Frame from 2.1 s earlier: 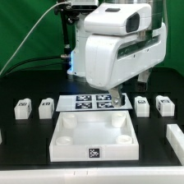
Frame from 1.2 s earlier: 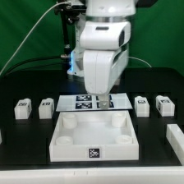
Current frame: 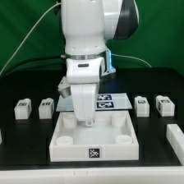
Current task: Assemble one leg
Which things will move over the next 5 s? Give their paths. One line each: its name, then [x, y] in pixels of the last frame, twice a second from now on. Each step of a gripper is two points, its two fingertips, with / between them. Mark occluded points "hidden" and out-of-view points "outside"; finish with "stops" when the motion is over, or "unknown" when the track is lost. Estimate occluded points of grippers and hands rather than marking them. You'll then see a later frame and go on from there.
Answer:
white square tabletop: [94, 136] [91, 137] [91, 137] [108, 141] [125, 144] [132, 146] stops
gripper: [89, 125]/[91, 115] [90, 121]/[90, 120] [90, 121]/[90, 120] [105, 123]/[105, 122] [124, 130]/[124, 129] [123, 132]/[123, 129] [124, 137]/[122, 125] [123, 137]/[122, 124] [129, 119]/[132, 108] [156, 99]/[177, 91] [154, 100]/[182, 95]

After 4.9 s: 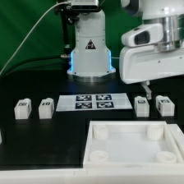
white table leg with tags: [165, 106] [165, 106] [165, 106] [165, 106] [166, 106] [170, 106] [170, 103] [171, 89] [172, 76] [172, 66] [173, 60]
gripper: [156, 98]/[182, 93] [157, 98]/outside [160, 96]/outside [159, 100]/outside [158, 106]/[182, 105] [165, 106]/[176, 106] [165, 106]/[176, 106] [165, 103]/[176, 103] [165, 70]/[178, 68] [165, 69]/[178, 67] [170, 35]/outside

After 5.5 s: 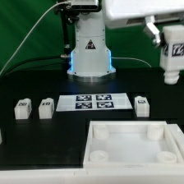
white table leg with tags: [173, 53] [168, 75] [167, 76] [169, 110] [168, 122] [167, 134] [169, 137] stops
gripper: [163, 47]/[180, 44] [156, 66]/[175, 63] [156, 66]/[175, 64] [158, 96]/[176, 94] [158, 118]/[175, 115] [157, 126]/[174, 123] [158, 130]/[175, 128] [150, 133]/[182, 127] [147, 134]/outside [149, 122]/outside [149, 124]/outside

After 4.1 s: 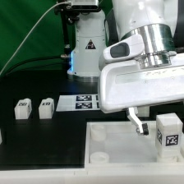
white square tabletop: [131, 147] [131, 147] [131, 147] [131, 148] [133, 148] stops
white table leg with tags: [168, 138] [168, 138] [168, 138] [169, 138] [174, 138] [171, 138] stops
gripper: [147, 134]/outside [149, 118]/outside [151, 125]/outside [155, 128]/outside [163, 126]/[182, 123] [163, 126]/[181, 128] [173, 123]/outside [164, 123]/outside [154, 129]/outside [159, 135]/outside [163, 132]/[182, 130]

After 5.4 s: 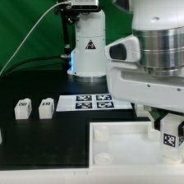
gripper: [162, 130]/[180, 134] [168, 126]/[174, 135] [164, 125]/outside [155, 130]/outside [158, 133]/outside [165, 130]/[182, 134] [174, 129]/[182, 137] [169, 130]/outside [158, 134]/outside [161, 134]/outside [167, 132]/outside

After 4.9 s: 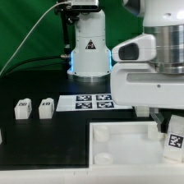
white table leg with tags: [176, 140] [174, 140] [173, 141] stops
gripper: [169, 132]/outside [166, 130]/[179, 138] [165, 130]/[173, 138] [158, 128]/outside [152, 132]/outside [164, 131]/[182, 131] [171, 127]/[182, 134] [176, 128]/[177, 137] [166, 126]/outside [155, 130]/outside [158, 134]/outside

